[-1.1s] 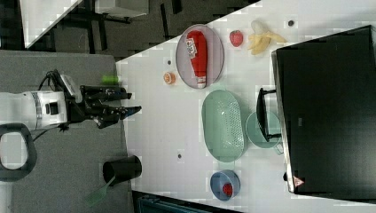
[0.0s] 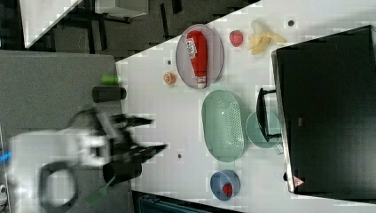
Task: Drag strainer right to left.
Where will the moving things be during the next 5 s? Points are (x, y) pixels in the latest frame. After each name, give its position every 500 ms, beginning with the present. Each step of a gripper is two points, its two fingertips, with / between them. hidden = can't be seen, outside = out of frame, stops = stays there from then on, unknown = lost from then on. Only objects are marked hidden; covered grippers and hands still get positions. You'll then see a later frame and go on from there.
green oval strainer: (224, 126) (224, 126) (222, 126) (218, 127) (209, 124) (200, 125) (189, 131) (180, 130) (170, 129) (162, 128) (157, 129)
black robot gripper: (154, 121)/(167, 145) (188, 118)/(197, 142) (210, 115)/(216, 139) (212, 112)/(216, 135) (201, 112)/(204, 134) (191, 114)/(193, 135) (183, 120)/(185, 140) (174, 119)/(177, 139) (166, 118)/(168, 137) (160, 118)/(162, 137) (156, 120)/(158, 137)

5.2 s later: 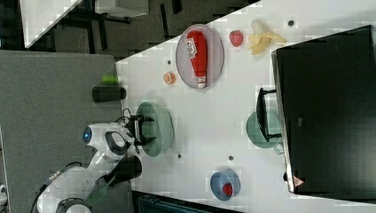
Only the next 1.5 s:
black robot gripper: (154, 120)/(156, 138) (128, 118)/(133, 138) (101, 116)/(110, 139) (86, 115)/(98, 139)

